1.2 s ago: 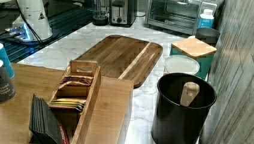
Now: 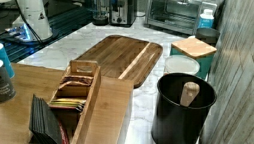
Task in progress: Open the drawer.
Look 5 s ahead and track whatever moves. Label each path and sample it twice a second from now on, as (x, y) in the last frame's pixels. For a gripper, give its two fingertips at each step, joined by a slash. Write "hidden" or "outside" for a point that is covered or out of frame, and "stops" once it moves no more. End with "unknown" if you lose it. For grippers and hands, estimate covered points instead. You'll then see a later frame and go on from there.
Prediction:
wooden drawer: hidden hidden hidden hidden hidden hidden hidden (71, 83) (75, 77) (79, 69) (81, 64)
black robot gripper: outside outside (81, 46)/(93, 37) (74, 58)/(86, 48) (70, 68)/(83, 58) (70, 73)/(85, 65) (70, 78)/(87, 72) (77, 76)/(85, 73) (84, 68)/(90, 66) (91, 60)/(97, 58) (96, 54)/(102, 52)

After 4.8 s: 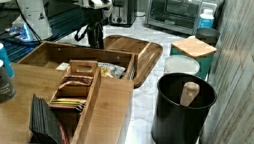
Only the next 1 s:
black robot gripper: (96, 55)/(101, 53) (96, 53)/(103, 51) (96, 52)/(104, 48)

